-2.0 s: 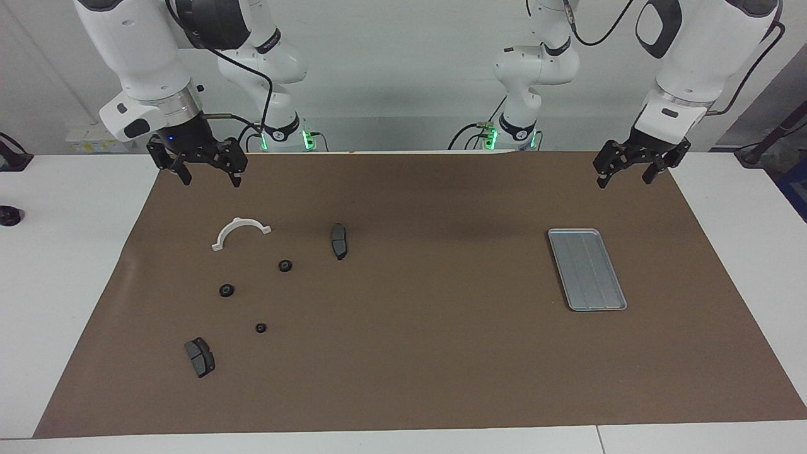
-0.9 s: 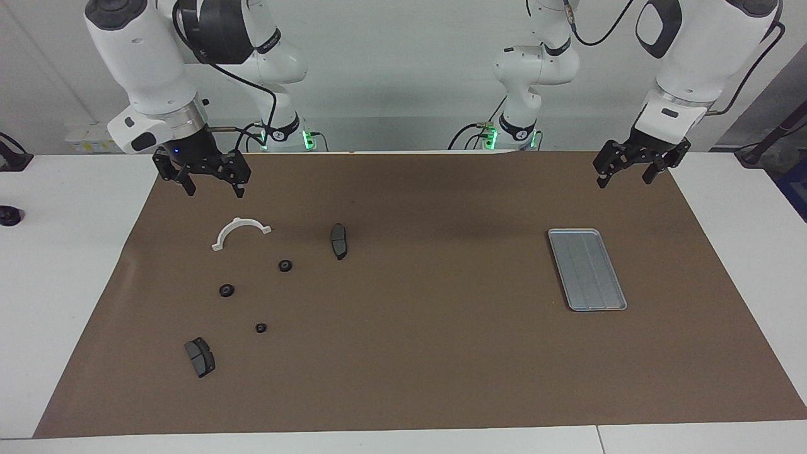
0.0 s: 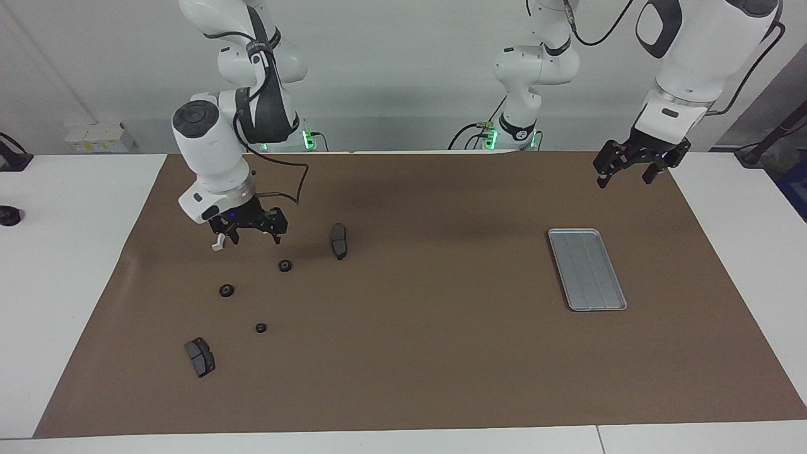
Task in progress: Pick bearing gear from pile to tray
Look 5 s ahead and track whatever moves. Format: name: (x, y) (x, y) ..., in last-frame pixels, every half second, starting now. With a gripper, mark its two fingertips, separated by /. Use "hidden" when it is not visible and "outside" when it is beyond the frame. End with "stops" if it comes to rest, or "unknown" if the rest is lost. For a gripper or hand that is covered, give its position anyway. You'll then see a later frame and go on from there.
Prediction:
black bearing gear: (285, 265) (285, 265) (285, 265) (285, 265) (286, 265) (315, 268) (385, 260) (435, 266) (453, 259) stops
robot's left gripper: (604, 184)/(646, 179) (604, 184)/(646, 179) (604, 184)/(646, 179) (604, 184)/(646, 179) (604, 184)/(646, 179) (604, 184)/(646, 179) (604, 184)/(646, 179) (601, 184)/(643, 180) (599, 185)/(641, 181) (599, 187)/(641, 183) (572, 195)/(614, 190)
robot's right gripper: (237, 241)/(276, 241) (259, 261)/(295, 259) (267, 266)/(298, 265) (272, 267)/(297, 266) (279, 269)/(291, 269) (308, 269)/(321, 269) (378, 261)/(391, 262) (431, 270)/(445, 271) (450, 261)/(463, 261) (442, 258)/(463, 258) (406, 251)/(442, 254)

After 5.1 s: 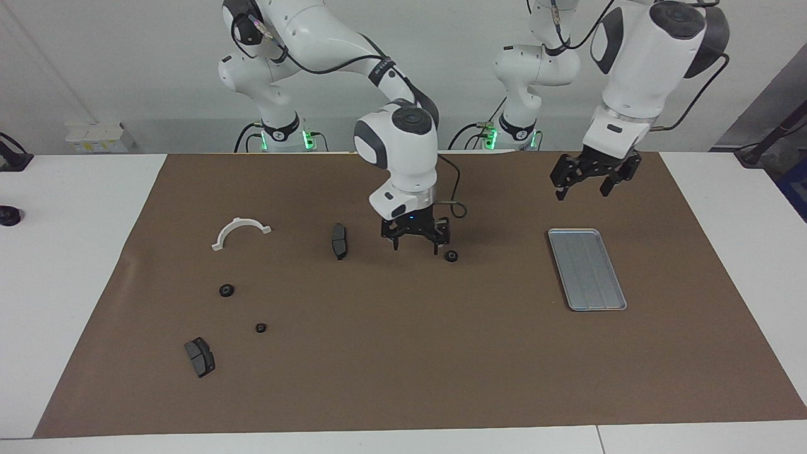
black bearing gear: (451, 256) (451, 256) (451, 256) (451, 256) (451, 256) (451, 256) (452, 257) (470, 262) (529, 267) (581, 256) (586, 251)
black bearing gear: (227, 290) (227, 290) (227, 290) (227, 290) (227, 290) (227, 290) (228, 290) (244, 285) (302, 275) (387, 264) (430, 265)
robot's left gripper: (559, 197)/(600, 193) (479, 224)/(517, 219) (460, 242)/(494, 239) (432, 252)/(464, 250) (435, 255)/(465, 254) (439, 256)/(461, 255) (444, 256)/(456, 256) (460, 265)/(473, 263) (525, 265)/(538, 264) (577, 254)/(590, 255) (585, 245)/(599, 247)
robot's right gripper: (395, 248)/(432, 252) (307, 241)/(345, 246) (237, 259)/(276, 259) (207, 287)/(244, 286) (209, 295)/(245, 294) (211, 292)/(246, 292) (221, 294)/(237, 293) (229, 288)/(243, 287) (296, 277)/(310, 277) (379, 267)/(393, 268) (429, 269)/(442, 270)

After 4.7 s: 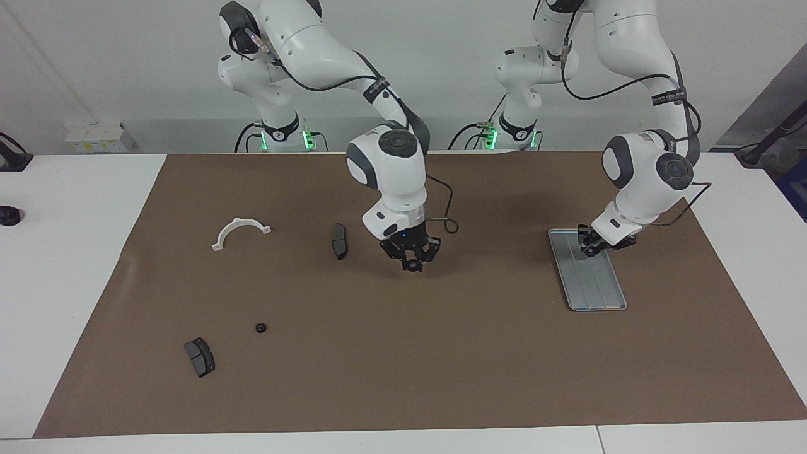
black bearing gear: (414, 265) (442, 265) (449, 259) (449, 259) (449, 259) (449, 259) (449, 259) (455, 262) (494, 273) (544, 279) (568, 277)
small black bearing gear: (261, 328) (261, 328) (261, 328) (261, 328) (261, 328) (261, 328) (261, 328) (261, 328) (260, 328) (259, 328) (325, 301)
robot's left gripper: (584, 249)/(597, 251) (580, 244)/(604, 248) (562, 251)/(593, 255) (530, 264)/(557, 265) (456, 259)/(483, 259) (438, 261)/(463, 261) (439, 261)/(458, 261) (443, 262)/(456, 262) (484, 277)/(497, 276) (563, 282)/(576, 283) (568, 273)/(591, 277)
robot's right gripper: (404, 268)/(418, 269) (437, 269)/(449, 269) (443, 262)/(456, 262) (421, 261)/(453, 263) (329, 275)/(367, 278) (258, 294)/(298, 295) (236, 323)/(275, 322) (245, 328)/(274, 327) (251, 329)/(266, 329) (253, 328)/(263, 328) (316, 302)/(326, 302)

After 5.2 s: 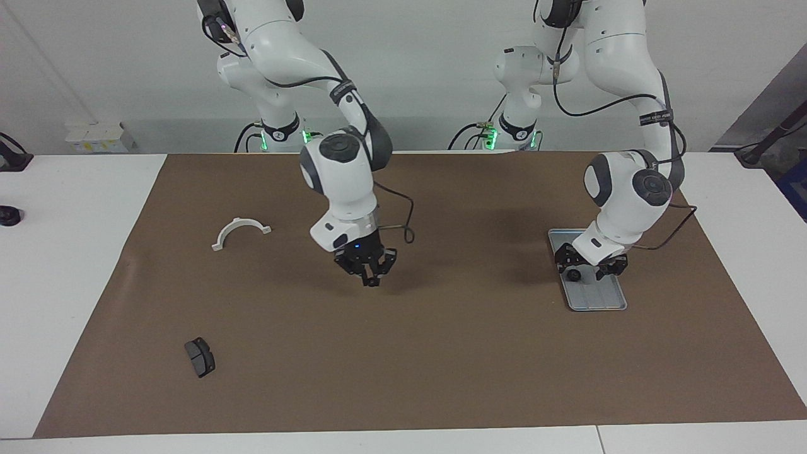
small black bearing gear: (372, 281) (424, 258) (439, 256) (440, 256) (440, 256) (440, 256) (440, 256) (442, 257) (460, 268) (516, 281) (585, 276)
robot's left gripper: (563, 271)/(597, 277) (542, 276)/(575, 279) (505, 278)/(535, 278) (456, 271)/(483, 271) (431, 258)/(454, 260) (430, 254)/(449, 256) (433, 254)/(444, 255) (435, 255)/(443, 255) (461, 270)/(470, 269) (531, 280)/(540, 279) (593, 270)/(601, 271)
robot's right gripper: (363, 285)/(373, 285) (428, 258)/(437, 258) (434, 258)/(448, 258) (382, 252)/(419, 253) (298, 234)/(336, 237) (204, 202)/(249, 205) (180, 186)/(226, 191) (183, 186)/(228, 191) (187, 186)/(232, 190) stops

